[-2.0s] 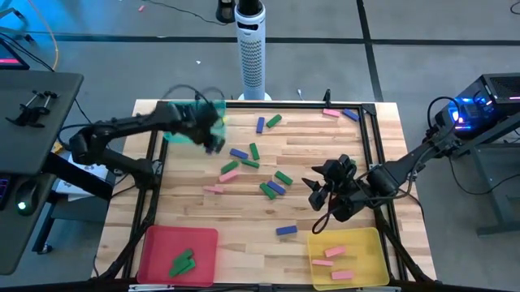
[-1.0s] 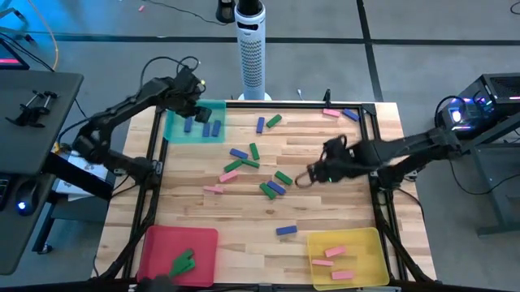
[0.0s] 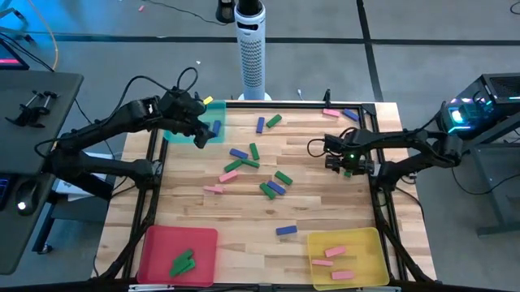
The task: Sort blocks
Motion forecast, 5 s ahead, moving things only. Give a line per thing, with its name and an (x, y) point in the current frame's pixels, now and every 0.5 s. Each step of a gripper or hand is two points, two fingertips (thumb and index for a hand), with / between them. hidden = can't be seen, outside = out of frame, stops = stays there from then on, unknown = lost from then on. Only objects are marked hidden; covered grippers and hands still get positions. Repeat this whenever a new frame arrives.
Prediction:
green block: (350, 168) hidden hidden (286, 153) (273, 146) (260, 143) (253, 144) (250, 150) (235, 166) hidden (185, 246)
robot's left gripper: (208, 128)/(215, 135) (210, 134)/(216, 142) (211, 139)/(217, 147) (213, 139)/(218, 147) (237, 132)/(234, 144) (254, 134)/(247, 150) (256, 141)/(247, 157) (259, 151)/(254, 160) (249, 168)/(247, 172) (192, 213)/(192, 216) (174, 237)/(174, 243)
robot's right gripper: (341, 173)/(353, 175) (345, 170)/(353, 171) (347, 169)/(351, 169) (313, 168)/(316, 167) (269, 155)/(271, 150) (249, 153)/(251, 148) (252, 153)/(253, 148) (251, 155)/(253, 150) (259, 168)/(263, 158) (277, 170)/(281, 159) (277, 167)/(281, 155)

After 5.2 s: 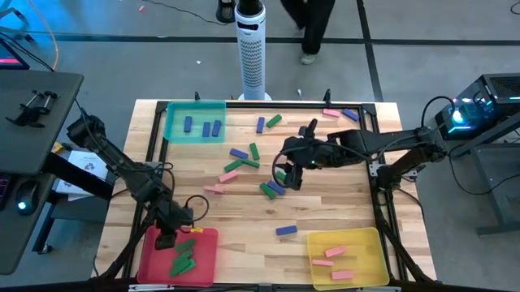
blue block: (286, 230) (286, 230) (286, 230) hidden (265, 182) (262, 160) (259, 147) (258, 149) (257, 151) hidden (196, 125)
robot's left gripper: (173, 237)/(172, 245) (192, 228)/(191, 237) (220, 186)/(223, 196) (221, 186)/(223, 195) (224, 185)/(225, 194) (243, 154)/(243, 166) (262, 144)/(257, 160) (268, 152)/(264, 161) (258, 153)/(258, 156) (206, 124)/(208, 125) (191, 118)/(201, 121)
robot's right gripper: (277, 164)/(281, 153) (274, 176)/(277, 166) (283, 230)/(280, 220) (284, 232)/(282, 221) (275, 208)/(276, 205) (259, 148)/(259, 145) (255, 145)/(256, 142) (255, 146)/(256, 143) (265, 139)/(267, 130) (270, 144)/(272, 136) (270, 151)/(272, 144)

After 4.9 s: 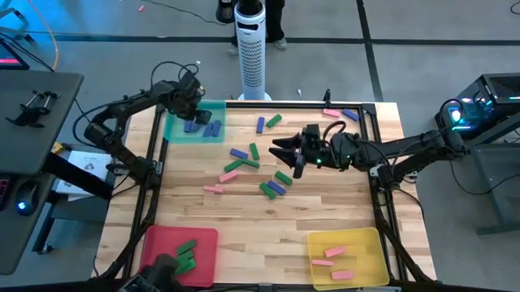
blue block: (350, 114) (350, 114) hidden hidden (350, 114) (350, 114) (350, 114) (351, 116) (349, 122) (347, 128) (336, 133)
human hand: outside outside outside outside outside outside (128, 2)/(128, 6) (132, 41)/(133, 46) (132, 44)/(134, 48) (133, 46)/(135, 51) (140, 38)/(142, 44)
robot's left gripper: (193, 120)/(202, 123) (212, 113)/(220, 118) (228, 124)/(232, 133) (238, 103)/(243, 111) (242, 91)/(249, 97) stops
robot's right gripper: (270, 149)/(272, 142) (276, 158)/(282, 154) (317, 139)/(326, 139) (349, 113)/(349, 113) (350, 107)/(350, 107) (349, 105)/(349, 105) (347, 109)/(352, 106) (341, 118)/(349, 113) (341, 124)/(348, 119) (344, 126)/(349, 123) (322, 130)/(326, 127)

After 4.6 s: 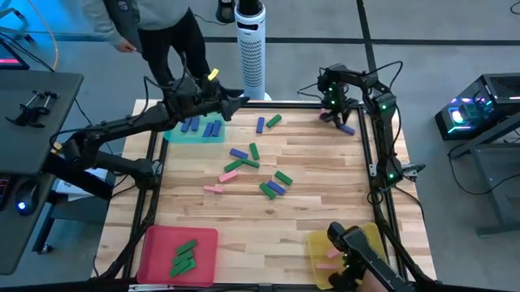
blue block: (346, 129) (334, 134) (321, 139) (319, 139) (313, 136) (302, 130) stops
pink block: (326, 266) (326, 266) (326, 267) hidden hidden hidden hidden hidden (324, 275) (322, 265) (319, 254)
pink block: hidden hidden (345, 274) (347, 279) (347, 283) (344, 284) (344, 284) (344, 284) (343, 282) (340, 275) (337, 267)
human hand: (133, 46)/(136, 51) (141, 36)/(144, 42) (149, 27)/(152, 32) (151, 27)/(153, 32) (158, 31)/(163, 38) (168, 43)/(176, 50) (158, 55)/(163, 62) (148, 67)/(150, 74) (140, 77)/(140, 83) (143, 77)/(142, 83) (146, 76)/(145, 83)
robot's left gripper: (244, 92)/(249, 98) (242, 91)/(247, 98) (239, 98)/(242, 107) (217, 104)/(220, 115) (208, 104)/(211, 115) (210, 98)/(215, 109) (214, 99)/(219, 109) (212, 97)/(216, 107) (211, 94)/(215, 103) (218, 95)/(222, 104) (219, 91)/(223, 100)
robot's right gripper: (339, 128)/(344, 126) (322, 131)/(327, 127) (314, 138)/(322, 131) (318, 141)/(323, 137) (310, 134)/(311, 134) (298, 125)/(299, 124) (276, 128)/(286, 124) (293, 157)/(298, 148) (324, 228)/(322, 216) (338, 237)/(338, 228) (356, 222)/(356, 222)

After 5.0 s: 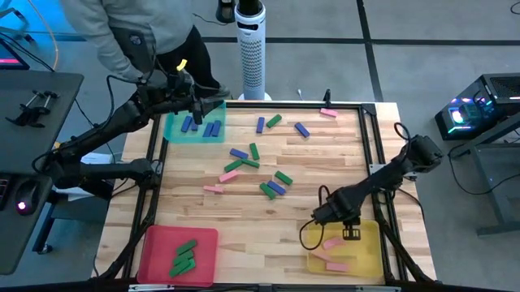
blue block: (302, 130) (302, 130) (302, 130) (302, 130) (292, 135) (266, 111) (251, 92) (247, 100) (243, 98) (235, 102) (220, 112)
human hand: (146, 76)/(145, 83) (146, 76)/(145, 83) (146, 76)/(145, 83) (147, 76)/(146, 82) (166, 62)/(162, 69) (182, 30)/(177, 36) outside outside outside outside outside
robot's left gripper: (219, 91)/(223, 100) (219, 91)/(223, 100) (219, 90)/(223, 99) (218, 90)/(223, 97) (218, 91)/(223, 97) (244, 112)/(242, 119) (252, 97)/(246, 107) (253, 93)/(248, 102) (251, 98)/(249, 101) (225, 89)/(227, 92) (195, 117)/(199, 120)
robot's right gripper: (356, 222)/(356, 222) (357, 222)/(358, 215) (301, 140)/(310, 135) (300, 133)/(309, 129) (302, 141)/(304, 140) (267, 119)/(268, 118) (252, 101)/(253, 99) (249, 109)/(250, 107) (248, 111)/(249, 108) (263, 114)/(268, 108) (265, 110)/(270, 104)

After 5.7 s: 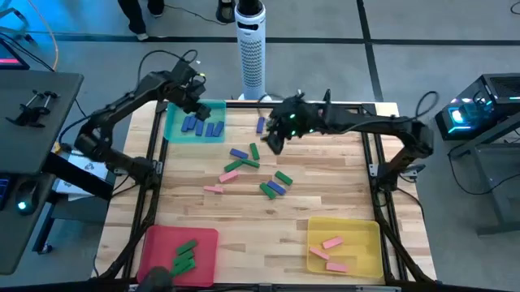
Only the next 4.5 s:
green block: (267, 191) (267, 191) (267, 191) (268, 190) (271, 189) hidden hidden (242, 151) (240, 152) (237, 152)
robot's left gripper: (202, 113)/(208, 117) (216, 113)/(219, 121) (209, 127)/(211, 135) (199, 138)/(201, 146) (197, 136)/(201, 143) (217, 143)/(217, 150) (247, 154)/(244, 165) (255, 155)/(252, 165) (254, 155)/(250, 167) (257, 162)/(256, 166)
robot's right gripper: (261, 139)/(266, 131) (266, 182)/(267, 174) (261, 197)/(262, 188) (260, 190)/(264, 182) (264, 184)/(265, 182) (242, 142)/(242, 140) (239, 147)/(239, 144) (240, 147)/(240, 144) (240, 146)/(240, 143) (237, 156)/(238, 151)

